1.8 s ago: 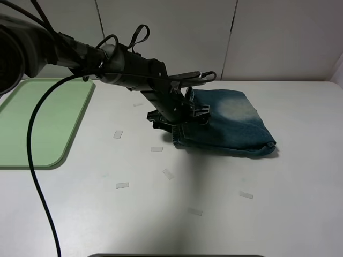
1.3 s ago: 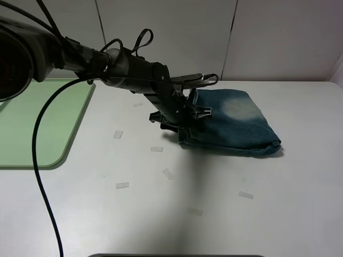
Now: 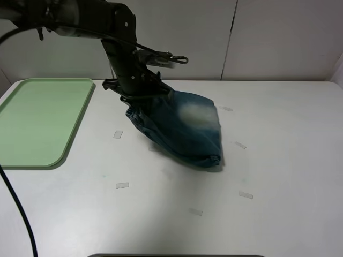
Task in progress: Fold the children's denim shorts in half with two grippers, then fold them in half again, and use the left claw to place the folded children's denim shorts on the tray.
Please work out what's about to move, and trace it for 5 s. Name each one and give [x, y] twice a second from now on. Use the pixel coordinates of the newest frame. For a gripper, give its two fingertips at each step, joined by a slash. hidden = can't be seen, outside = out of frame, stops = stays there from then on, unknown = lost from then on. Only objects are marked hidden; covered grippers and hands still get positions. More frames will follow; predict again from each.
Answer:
folded blue denim shorts: [180, 127] [120, 114] [71, 109] [40, 104] [37, 107] [34, 110] [32, 112] stops
left gripper: [146, 111]/[151, 109] [86, 93]/[91, 92] [36, 92]/[41, 90] [1, 91]/[7, 89] [1, 93]/[10, 91] [0, 95]/[13, 93] [0, 94]/[17, 91] [0, 81]/[22, 78] [0, 82]/[33, 80] [1, 89]/[36, 87] [19, 100]/[53, 97]

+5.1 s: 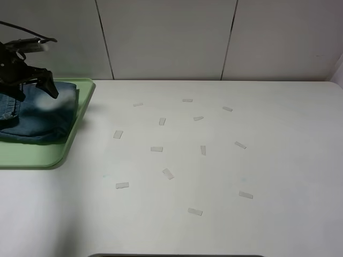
left gripper: [23, 101]/[56, 99] [20, 110]/[53, 107] [15, 110]/[49, 108] [9, 104]/[44, 101] [3, 98]/[38, 94] [4, 103]/[41, 100] [8, 112]/[45, 109] [2, 109]/[21, 106] [0, 101]/[4, 98] outside outside

